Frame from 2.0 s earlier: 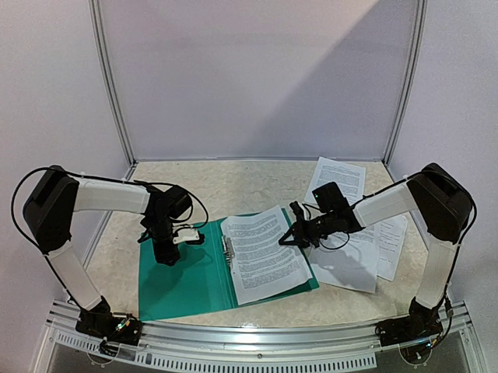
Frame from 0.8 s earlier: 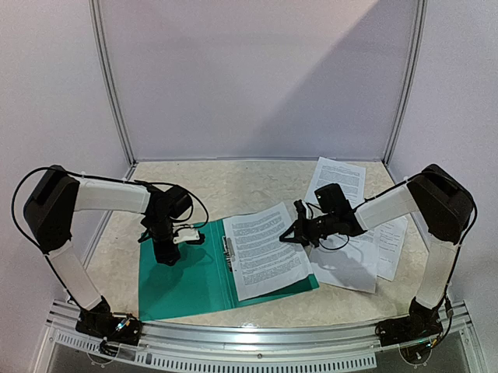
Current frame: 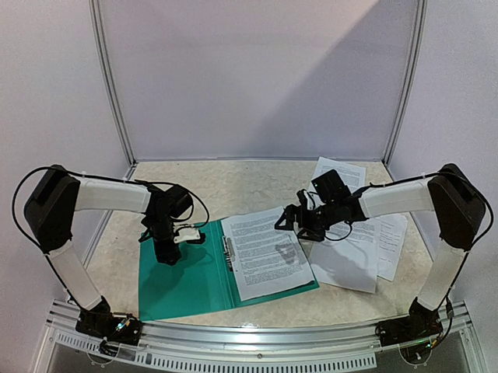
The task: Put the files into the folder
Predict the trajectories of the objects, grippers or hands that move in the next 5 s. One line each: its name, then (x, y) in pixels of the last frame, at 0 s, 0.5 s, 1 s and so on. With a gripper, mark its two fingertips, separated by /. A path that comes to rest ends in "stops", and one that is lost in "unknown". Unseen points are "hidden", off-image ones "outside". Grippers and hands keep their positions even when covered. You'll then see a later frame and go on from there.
half-printed paper sheet: (347, 248) (347, 248) (347, 248) (347, 248) (347, 248) (347, 248) (347, 248) (346, 248) (343, 246) (340, 243) (347, 223)
robot's left gripper: (170, 248)/(173, 264) (170, 248)/(173, 264) (170, 248)/(173, 264) (170, 247)/(174, 263) (171, 245)/(174, 262) (174, 237)/(177, 254) (236, 223)/(236, 245) (269, 242)/(266, 266) (272, 244)/(268, 268) (271, 242)/(267, 266) (264, 231)/(261, 259)
robot's right gripper: (275, 227)/(297, 236) (285, 226)/(305, 233) (287, 243)/(301, 246) (285, 249)/(300, 253) (289, 231)/(318, 233) (329, 232)/(355, 235) (364, 255)/(389, 266) (353, 256)/(374, 271) (356, 250)/(368, 266) (356, 249)/(361, 258) (362, 219)/(362, 219)

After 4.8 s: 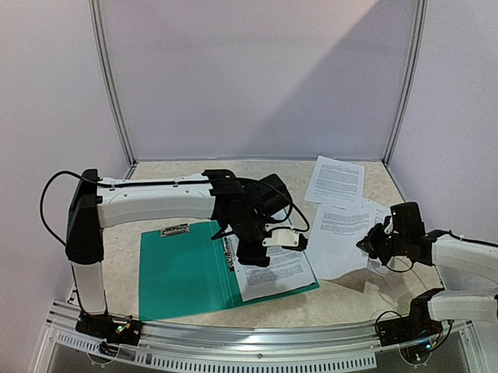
half-printed paper sheet: (339, 239) (358, 198) (298, 196) (255, 193) (247, 190) (242, 185) (269, 184) (274, 224) (273, 234) (277, 240) (273, 244)
robot's left gripper: (268, 241)/(264, 266) (240, 187)/(243, 218) (206, 156)/(206, 186) (208, 166)/(202, 180) (204, 179)/(204, 179) (202, 177)/(200, 183) (185, 180)/(185, 210) (168, 236)/(171, 260) (170, 245)/(174, 267) stops
robot's right gripper: (358, 242)/(358, 242) (353, 191)/(354, 191) (298, 202)/(298, 202) (286, 191)/(286, 190) (270, 195)/(282, 168) (260, 183)/(260, 183) (290, 184)/(290, 184) (278, 214)/(278, 214) (278, 221)/(278, 221) (285, 225)/(285, 225) (282, 231)/(282, 231)

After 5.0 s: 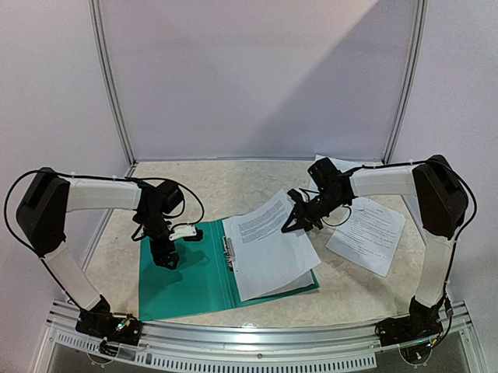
half-printed paper sheet: (273, 244) (269, 246) (268, 245) (268, 247) (268, 252) stops
robot's left gripper: (170, 247)/(174, 268) (170, 247)/(174, 268) (170, 247)/(174, 268) (170, 246)/(174, 268) (170, 246)/(174, 267) (171, 243)/(174, 264) (176, 229)/(181, 248) (214, 217)/(220, 223) (218, 225)/(225, 228) (221, 231)/(227, 235) (225, 238)/(231, 242)
robot's right gripper: (282, 231)/(283, 231) (278, 234)/(278, 234) (276, 234)/(276, 234) (272, 232)/(283, 239) (271, 228)/(293, 238) (279, 218)/(303, 220) (237, 202)/(244, 198) (243, 216)/(245, 216) (252, 234)/(252, 234) (255, 240)/(255, 240) (255, 240)/(255, 240)

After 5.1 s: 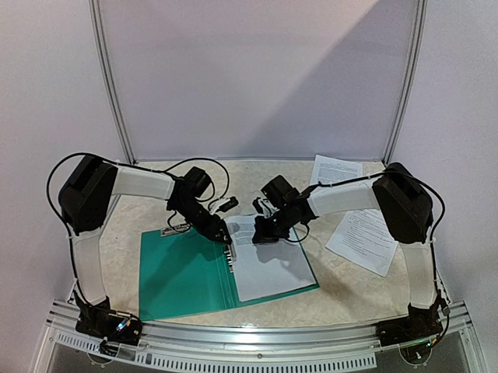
robot's left gripper: (225, 238)/(231, 242) (232, 241)/(236, 246) (237, 252)/(237, 263) (229, 248)/(227, 260) (191, 236)/(194, 247) (173, 247)/(178, 260) stops
robot's right gripper: (255, 240)/(255, 240) (255, 240)/(255, 240) (254, 240)/(255, 240) (253, 240)/(254, 240) (249, 224)/(249, 224) (269, 226)/(269, 226) (271, 245)/(271, 245) (271, 245)/(271, 245) (265, 239)/(265, 239) (240, 224)/(244, 222) (218, 240)/(220, 230)

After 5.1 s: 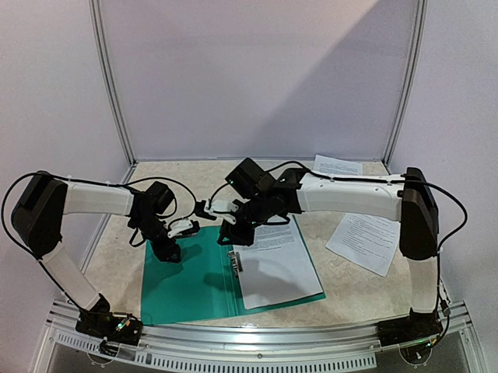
robot's right gripper: (220, 243)/(222, 233) (227, 252)/(228, 246) (228, 253)/(229, 249) (228, 253)/(228, 253) (228, 255)/(228, 253) (228, 254)/(228, 254) (229, 259)/(229, 258) (230, 260)/(230, 260) (232, 266)/(232, 266) (234, 266)/(234, 266) (236, 266)/(236, 265)

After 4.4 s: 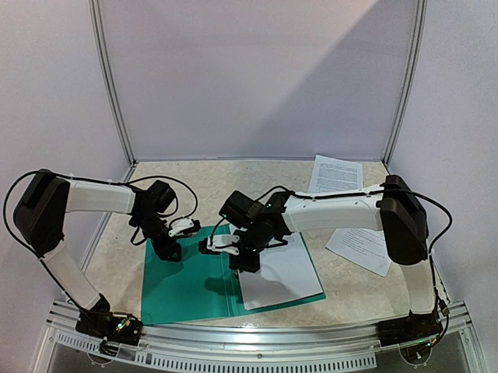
green folder: (229, 270) (229, 268) (229, 264) (228, 260) (228, 256) (227, 255) (227, 254) (227, 254) (227, 254) (227, 254) (220, 257)
half-printed paper sheet: (273, 263) (273, 260) (272, 252) (271, 247) (270, 242) (269, 240) (268, 239) (268, 239) (268, 239) (268, 239) (263, 242)
robot's left gripper: (174, 248)/(179, 260) (174, 248)/(179, 260) (175, 247)/(180, 260) (176, 247)/(180, 260) (176, 247)/(180, 260) (176, 247)/(180, 260) (177, 246)/(180, 260) (177, 246)/(180, 260) (177, 246)/(180, 260) (177, 246)/(180, 260) (195, 217)/(199, 231)
robot's right gripper: (234, 266)/(234, 266) (236, 266)/(236, 266) (240, 261)/(240, 260) (244, 260)/(244, 259) (246, 255)/(246, 255) (252, 259)/(252, 259) (251, 258)/(251, 258) (251, 246)/(251, 246) (306, 210)/(307, 209) (301, 219)/(302, 219) (293, 228)/(293, 228)

